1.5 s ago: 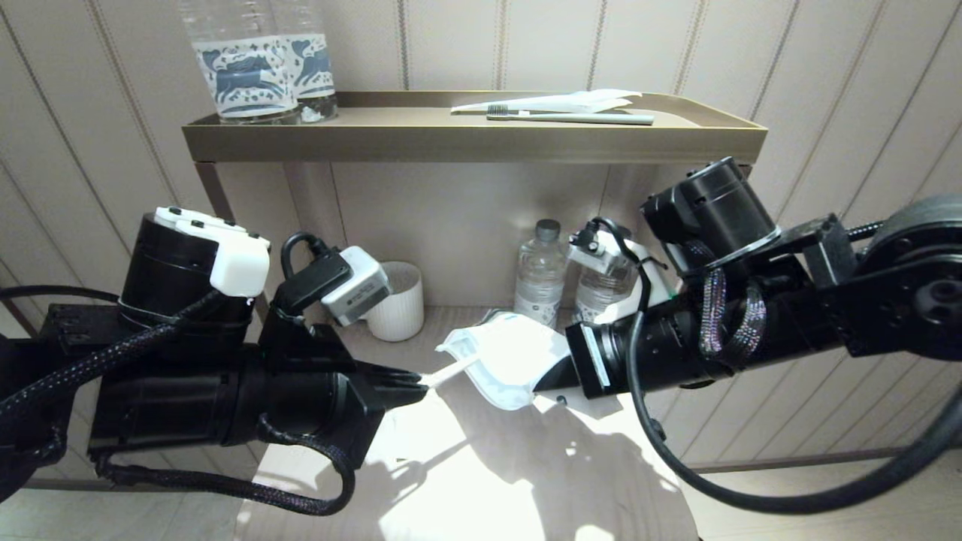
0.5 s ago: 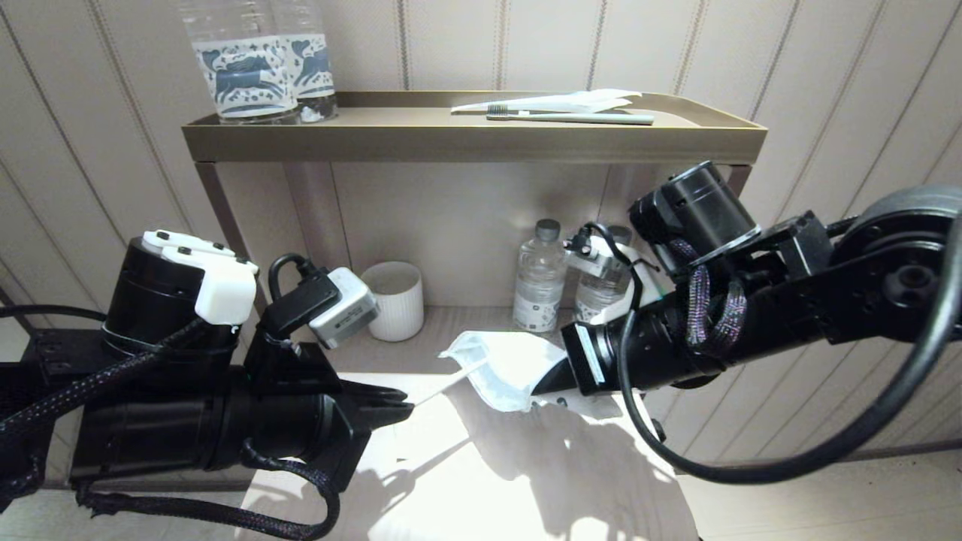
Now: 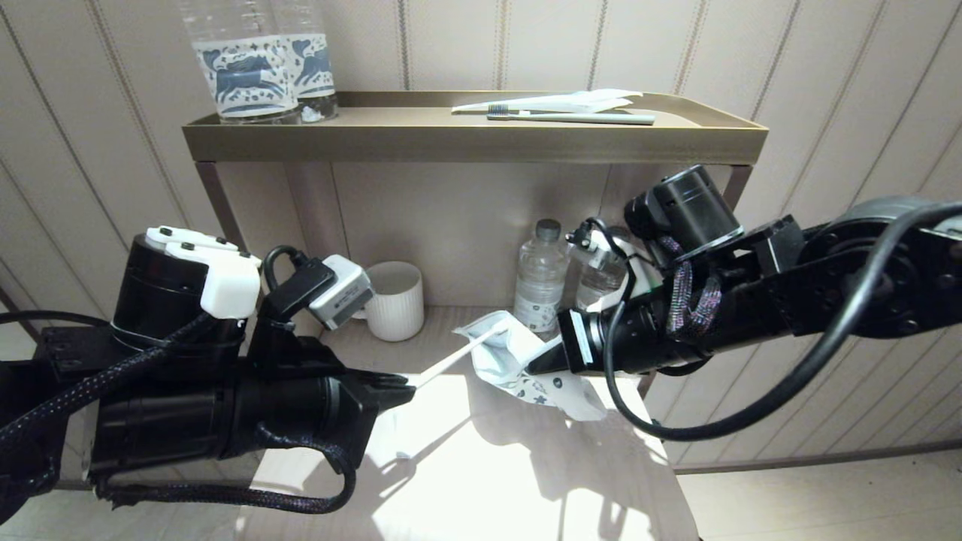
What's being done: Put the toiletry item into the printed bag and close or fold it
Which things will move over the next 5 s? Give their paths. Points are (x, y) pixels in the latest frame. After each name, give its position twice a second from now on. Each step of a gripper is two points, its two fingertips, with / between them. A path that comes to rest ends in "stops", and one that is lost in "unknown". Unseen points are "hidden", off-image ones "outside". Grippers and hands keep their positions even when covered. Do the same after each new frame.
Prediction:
blue-and-white printed zip bag: (531, 365) (530, 373) (529, 381) (516, 342) (519, 331) (522, 353) (515, 377) (507, 401) (505, 411) stops
white toothbrush: (445, 362) (404, 341) (363, 321) (352, 315) (359, 323) (371, 328) (384, 328) (398, 328) (401, 340) (399, 358) (399, 376)
robot's left gripper: (412, 389)/(413, 391) (409, 381)/(411, 382) (322, 346)/(324, 347) (321, 346)/(323, 347) (326, 359)/(328, 360) (337, 353)/(339, 354) (347, 342)/(349, 343) (364, 348)/(365, 349) (369, 379)/(370, 382) (345, 375)/(345, 377) (357, 383)/(357, 385)
robot's right gripper: (531, 368)/(533, 369) (530, 370)/(532, 370) (547, 372)/(549, 373) (520, 327)/(523, 328) (516, 315)/(519, 315) (537, 314)/(539, 313) (556, 385)/(557, 383) (556, 410)/(557, 408) (552, 408)/(553, 405) (552, 417)/(553, 414) (552, 420)/(553, 417)

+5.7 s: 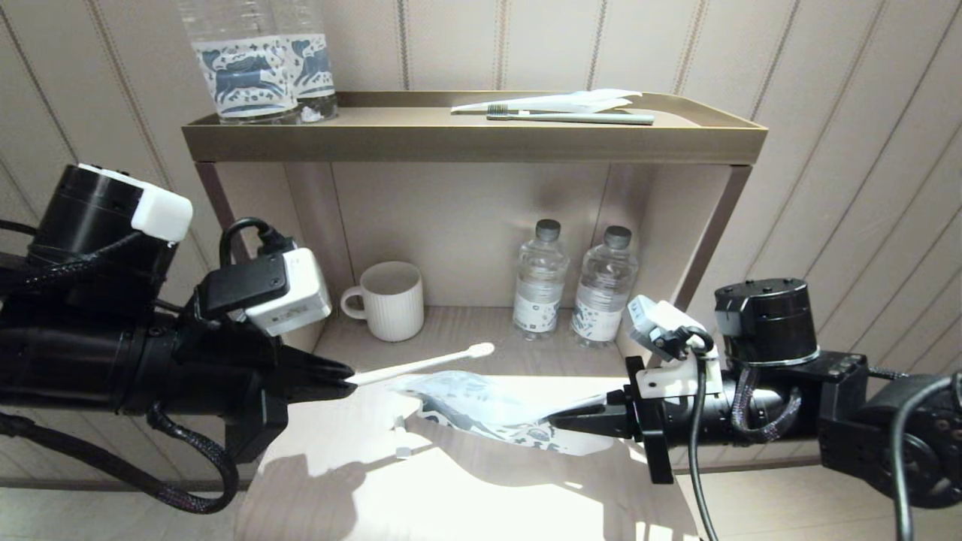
blue-and-white printed zip bag: (505, 415) (504, 413) (502, 413) (500, 413) (498, 421) (493, 451) (488, 460) (501, 388) (501, 388) (495, 389) (488, 417)
white toothbrush: (401, 368) (399, 413) (419, 425) (442, 435) (462, 441) (474, 439) (480, 415) (485, 382) (480, 392) (480, 396) (477, 407)
robot's left gripper: (354, 382)/(355, 385) (344, 426)/(345, 429) (369, 418)/(369, 421) (413, 423)/(413, 426) (415, 452)/(416, 455) (442, 457)/(443, 460) (434, 421)/(434, 424) (441, 378)/(442, 380) (438, 382)/(438, 385) (428, 402)/(429, 405) (446, 396)/(447, 398)

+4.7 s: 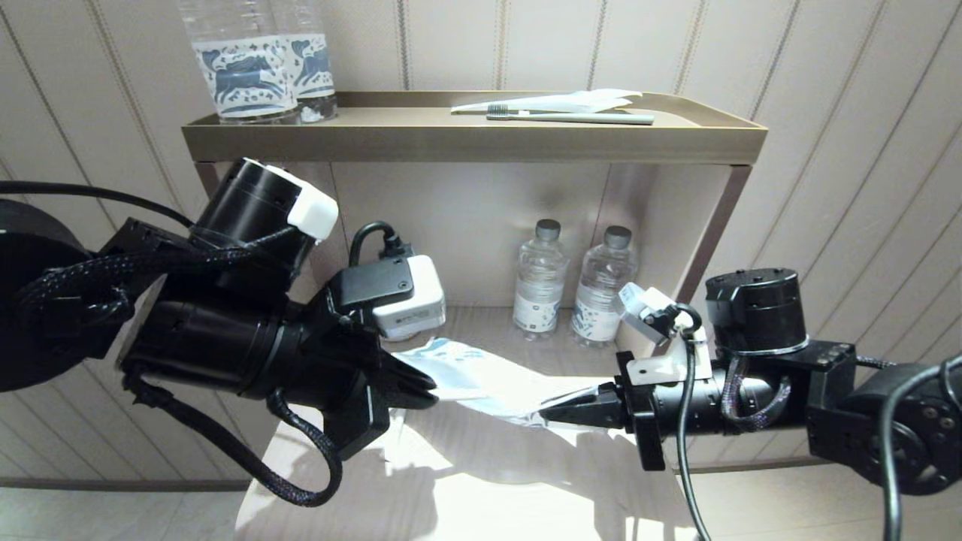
blue-and-white printed zip bag: (493, 386) (485, 432) (482, 448) (481, 448) (482, 439) (484, 422) (490, 393) (490, 398) (490, 403) (489, 400) (496, 388)
white toothbrush: (481, 395) (475, 413) (479, 415) (488, 408) (492, 402) (497, 391) (488, 381) (480, 385) (472, 392) (465, 394) (471, 380)
robot's left gripper: (436, 394)/(437, 396) (438, 412)/(439, 415) (425, 414)/(426, 417) (446, 403)/(447, 406) (448, 406)/(448, 408) (458, 382)/(459, 385) (446, 377)/(447, 380) (446, 351)/(460, 395) (422, 346)/(450, 420) (293, 357)/(345, 422) (244, 379)/(313, 412)
robot's right gripper: (542, 412)/(542, 410) (543, 407)/(544, 405) (541, 401)/(542, 399) (540, 399)/(540, 398) (540, 398)/(540, 397) (538, 381)/(539, 379) (539, 383)/(539, 381) (539, 386)/(539, 384) (540, 385)/(540, 383) (542, 382)/(542, 379) (550, 368)/(551, 366)

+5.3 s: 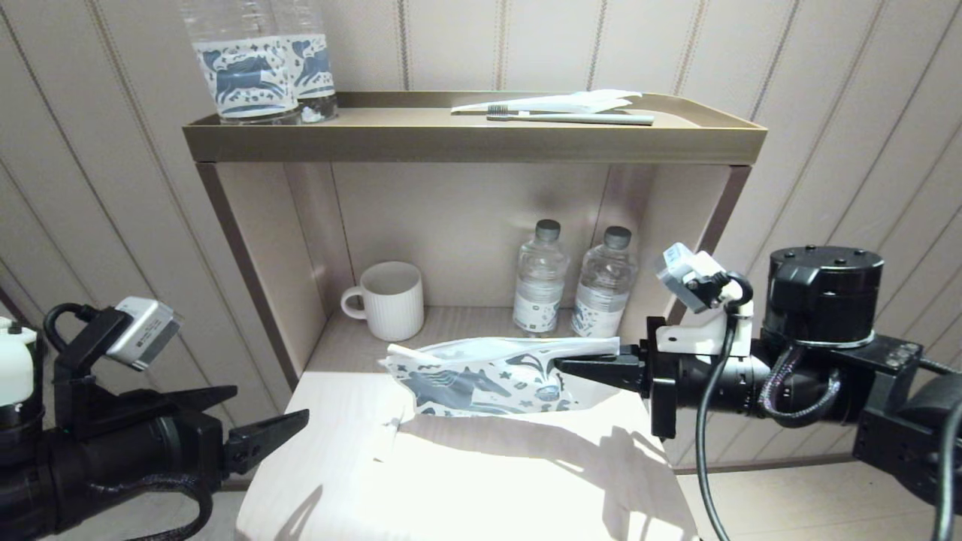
blue-and-white printed zip bag: (502, 379) (504, 376) (512, 381) (517, 405) (511, 421) (498, 417) (500, 392) (504, 382) (504, 404) (507, 403) (514, 378)
white toothbrush: (478, 367) (480, 364) (489, 368) (495, 389) (499, 405) (490, 403) (486, 380) (491, 368) (498, 389) (500, 388) (503, 364)
robot's left gripper: (236, 395)/(310, 417) (247, 392)/(289, 399) (297, 414)/(298, 414) (304, 423)/(306, 424) (305, 425)/(306, 426) (304, 429)/(306, 429) (307, 434)/(309, 434) (308, 437)/(310, 438) (309, 439)/(311, 439) stops
robot's right gripper: (557, 362)/(558, 360) (558, 357)/(559, 355) (565, 364)/(566, 362) (560, 401)/(561, 399) (557, 439)/(558, 437) (547, 426)/(548, 424) (548, 383)/(549, 380) (556, 371)/(557, 368) (551, 406)/(552, 403) (553, 419)/(554, 417) (563, 369)/(564, 367)

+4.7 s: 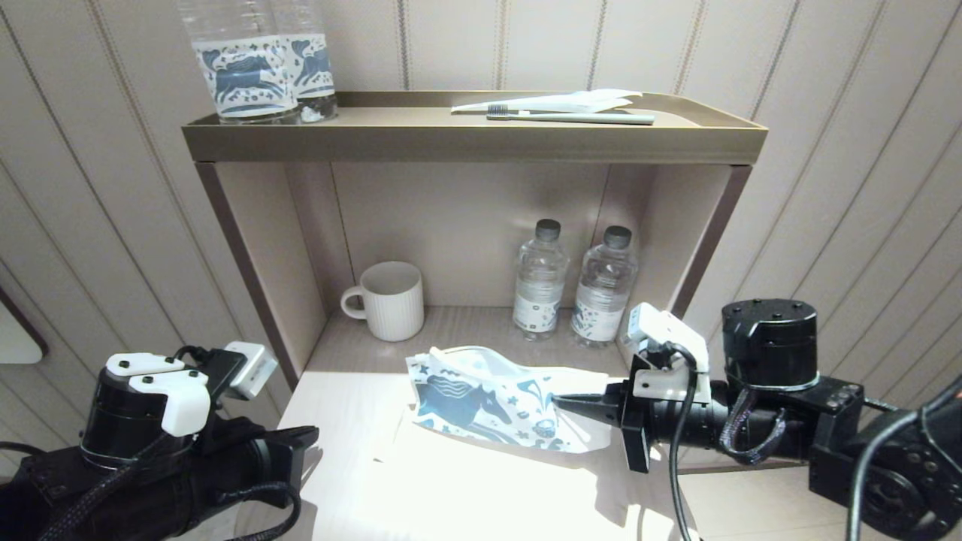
blue-and-white printed zip bag: (510, 401) (516, 364) (520, 351) (514, 361) (507, 377) (506, 376) (507, 357) (507, 334) (504, 327) (498, 325) (502, 313)
white toothbrush: (501, 386) (503, 350) (503, 337) (493, 348) (487, 363) (488, 362) (489, 342) (487, 315) (484, 302) hidden hidden
robot's left gripper: (315, 436)/(317, 436) (321, 443)/(323, 443) (336, 433)/(338, 434) (354, 414)/(355, 414) (384, 369)/(385, 369) (374, 339)/(376, 339) (338, 368)/(339, 368) (372, 382)/(374, 382) (414, 367)/(415, 367) (392, 340)/(394, 340) (386, 350)/(388, 350)
robot's right gripper: (555, 401)/(556, 398) (571, 351)/(572, 348) (581, 341)/(582, 339) (577, 349)/(577, 347) (563, 372)/(564, 369) (556, 378)/(557, 375) (572, 346)/(573, 343) (587, 315)/(587, 313) (579, 331)/(579, 328) (567, 345)/(568, 343) (582, 312)/(583, 310)

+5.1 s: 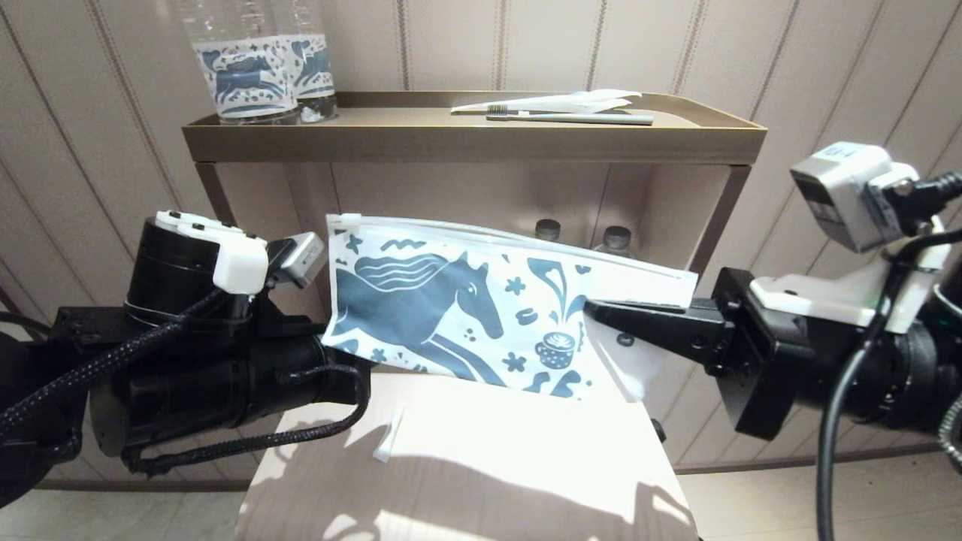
blue-and-white printed zip bag: (504, 311) (544, 272) (550, 267) (554, 264) (558, 261) (558, 263) (564, 259) (562, 272) (554, 297) (547, 341) (538, 370)
small white toothpaste tube: (389, 437) (389, 437) (389, 437) (389, 437) (389, 437) hidden hidden hidden (359, 380) (345, 303) (416, 274)
robot's left gripper: (386, 355)/(387, 355) (377, 393)/(379, 393) (348, 416)/(377, 420) (329, 430)/(392, 443) (326, 435)/(401, 453) (333, 427)/(411, 448) (348, 434)/(408, 453) (380, 441)/(382, 442) (363, 416)/(366, 417) (329, 322)/(332, 323) (406, 285)/(408, 286)
robot's right gripper: (588, 304)/(589, 302) (615, 266)/(616, 264) (626, 253)/(626, 252) (631, 252)/(632, 251) (630, 254)/(630, 252) (629, 254)/(629, 253) (635, 249)/(636, 248) (638, 248)/(639, 247) (632, 270)/(632, 268) (617, 336)/(617, 333) (603, 359)/(603, 356)

